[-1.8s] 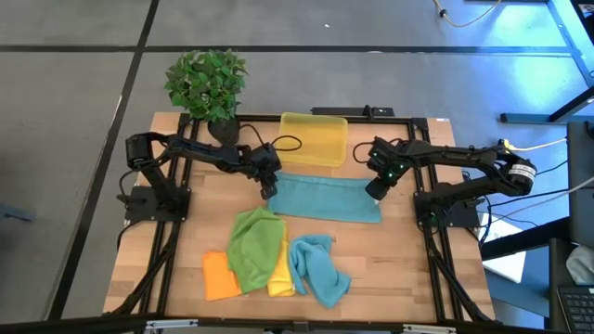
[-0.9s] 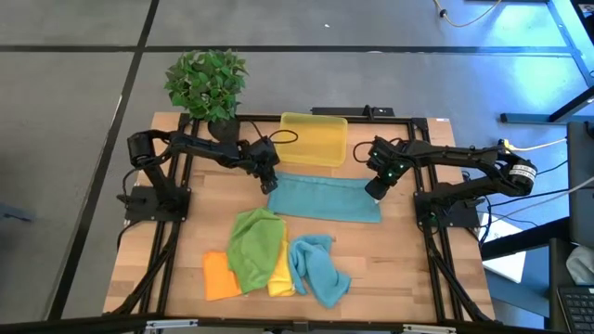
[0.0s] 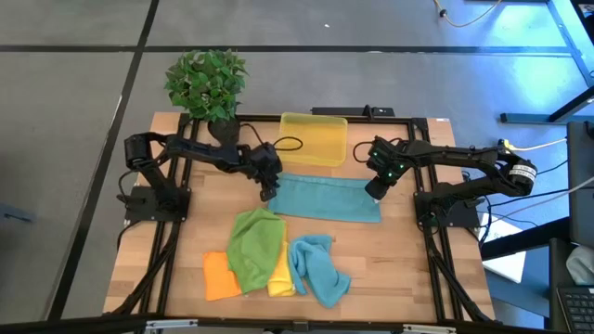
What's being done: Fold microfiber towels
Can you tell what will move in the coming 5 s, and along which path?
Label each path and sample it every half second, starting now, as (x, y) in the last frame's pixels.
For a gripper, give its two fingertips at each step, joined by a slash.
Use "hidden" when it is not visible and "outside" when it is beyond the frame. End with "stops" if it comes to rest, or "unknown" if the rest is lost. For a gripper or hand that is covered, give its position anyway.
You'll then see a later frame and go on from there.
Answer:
robot's right gripper: (375, 190)/(375, 189) (375, 190)/(375, 190) (369, 189)/(370, 188) (373, 178)/(373, 177) (379, 178)/(380, 178) stops

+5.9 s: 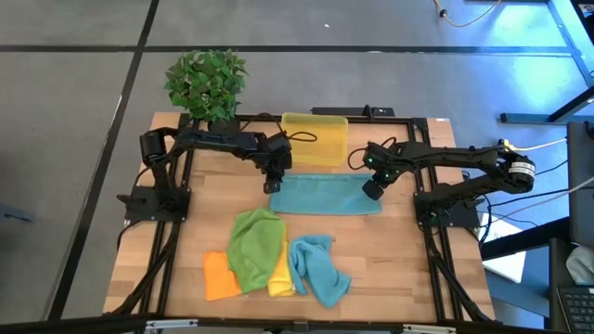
robot's left gripper: (282, 175)/(282, 182) (280, 176)/(280, 182) (278, 181)/(278, 186) (278, 182)/(278, 182) (276, 176)/(276, 176) (276, 171)/(276, 171) (275, 170)/(275, 170) (272, 162)/(273, 167) (304, 181)/(305, 188) (326, 210)/(326, 217) (342, 206)/(342, 214)
robot's right gripper: (377, 183)/(377, 182) (377, 183)/(377, 183) (377, 183)/(377, 183) (377, 183)/(377, 183) (376, 182)/(376, 182) (373, 175)/(373, 175) (372, 173)/(372, 173) (373, 174)/(377, 171) (355, 173)/(357, 169) (341, 192)/(342, 188) (348, 188)/(348, 184)

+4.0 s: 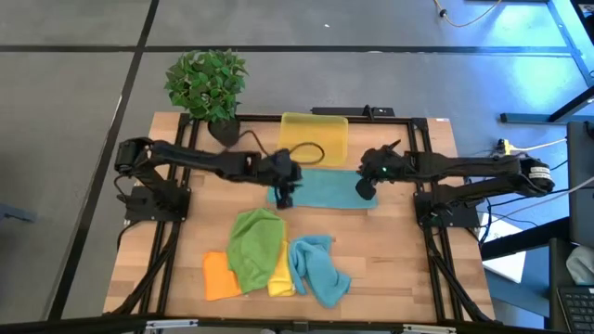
crumpled teal towel: (316, 268) (316, 268) (316, 268) (316, 268) (310, 262) (296, 255) (281, 247) (266, 239) (255, 233) (245, 227) (235, 221)
green towel: (255, 248) (255, 248) (255, 248) (255, 248) (249, 250) (236, 252) (223, 254) (210, 257) (204, 258) (200, 259) (197, 260)
yellow towel: (279, 263) (279, 263) (279, 263) (279, 263) (275, 264) (265, 263) (254, 262) (243, 260) (237, 259) (233, 257) (229, 255)
orange towel: (223, 276) (223, 276) (223, 276) (223, 276) (219, 279) (211, 285) (203, 293) (195, 300) (192, 302) stops
robot's left gripper: (304, 181)/(305, 188) (326, 210)/(326, 217) (342, 206)/(342, 214) (331, 203)/(331, 212) (290, 234)/(288, 242) (240, 220)/(239, 229) (286, 212)/(287, 221) (318, 220)/(318, 228) (257, 234)/(256, 241) (269, 218)/(269, 227) (309, 224)/(310, 233)
robot's right gripper: (355, 173)/(357, 169) (341, 192)/(342, 188) (348, 188)/(348, 184) (354, 189)/(354, 185) (351, 187)/(352, 183) (350, 186)/(351, 183) (351, 186)/(352, 183) (345, 191)/(346, 187) (345, 194)/(346, 191) (343, 192)/(344, 188) (342, 197)/(343, 193)

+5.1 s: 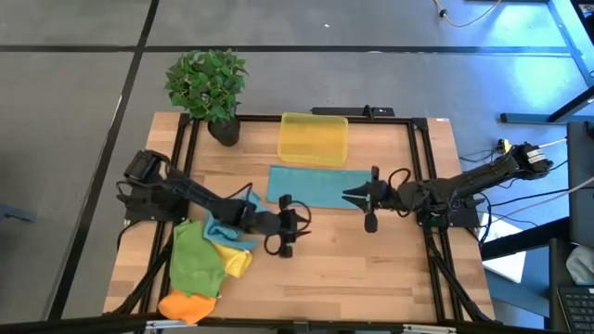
flat teal towel: (322, 187) (322, 187) (322, 187) (322, 187) (323, 189) (322, 200) (320, 206) (320, 205) (320, 205) (320, 205) (316, 216)
robot's left gripper: (310, 223)/(311, 232) (304, 206)/(306, 214) (297, 194)/(299, 200) (287, 197)/(287, 197) (287, 198)/(287, 198) (290, 192)/(290, 193) (328, 237)/(326, 240) (352, 239)/(348, 250) (355, 235)/(352, 245) (351, 241)/(351, 241) (327, 267)/(327, 267)
robot's right gripper: (342, 197)/(343, 193) (350, 188)/(351, 186) (358, 182)/(358, 182) (367, 181)/(367, 180) (368, 202)/(368, 202) (363, 236)/(363, 236) (356, 234)/(356, 233) (361, 216)/(361, 215) (362, 215)/(362, 214) (362, 215)/(362, 214) (355, 237)/(355, 233)

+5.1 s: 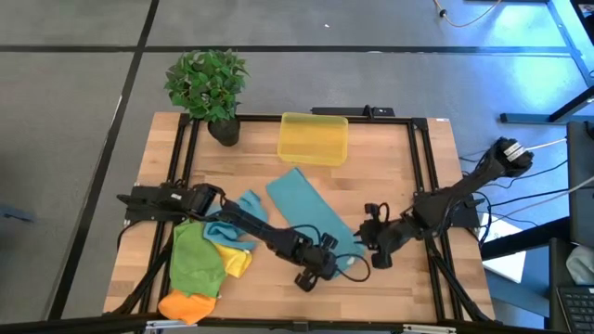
flat teal towel: (315, 219) (305, 223) (302, 224) (301, 225) (300, 225) (300, 225) (299, 225) (299, 225) (299, 222) (298, 215) (301, 218)
robot's left gripper: (323, 269)/(323, 269) (304, 268)/(304, 268) (301, 270)/(301, 270) (302, 268)/(302, 268) (302, 267)/(302, 267) (301, 267)/(301, 267) (300, 267)/(300, 267) (297, 265)/(297, 265) (297, 266)/(297, 266) (301, 255)/(301, 255) (310, 243)/(310, 243)
robot's right gripper: (355, 243)/(354, 237) (352, 250)/(349, 241) (338, 254)/(335, 245) (334, 260)/(331, 252) (341, 265)/(337, 257) (336, 272)/(331, 264) (330, 265)/(326, 257) (325, 270)/(321, 261) (323, 270)/(321, 266) (322, 253)/(322, 252) (334, 233)/(334, 233)

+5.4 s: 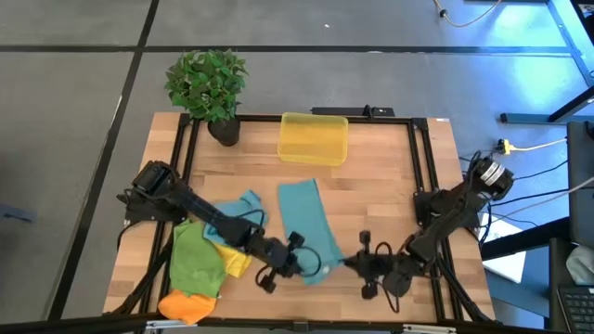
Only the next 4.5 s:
flat teal towel: (307, 230) (303, 237) (302, 224) (301, 218) (301, 213) (303, 208) (306, 206) stops
robot's left gripper: (300, 277)/(300, 277) (287, 274)/(287, 274) (287, 235)/(287, 235) (287, 210)/(287, 210) (286, 205)/(286, 205) (285, 194)/(286, 199) (287, 209)/(287, 216) (289, 214)/(289, 220) (288, 220)/(288, 227) (288, 222)/(288, 229)
robot's right gripper: (338, 264)/(338, 264) (323, 262)/(323, 262) (321, 228)/(321, 228) (318, 203)/(318, 203) (316, 200)/(316, 200) (323, 192)/(323, 192) (324, 191)/(324, 191) (326, 191)/(329, 188) (328, 191)/(334, 186) (321, 211)/(324, 203)

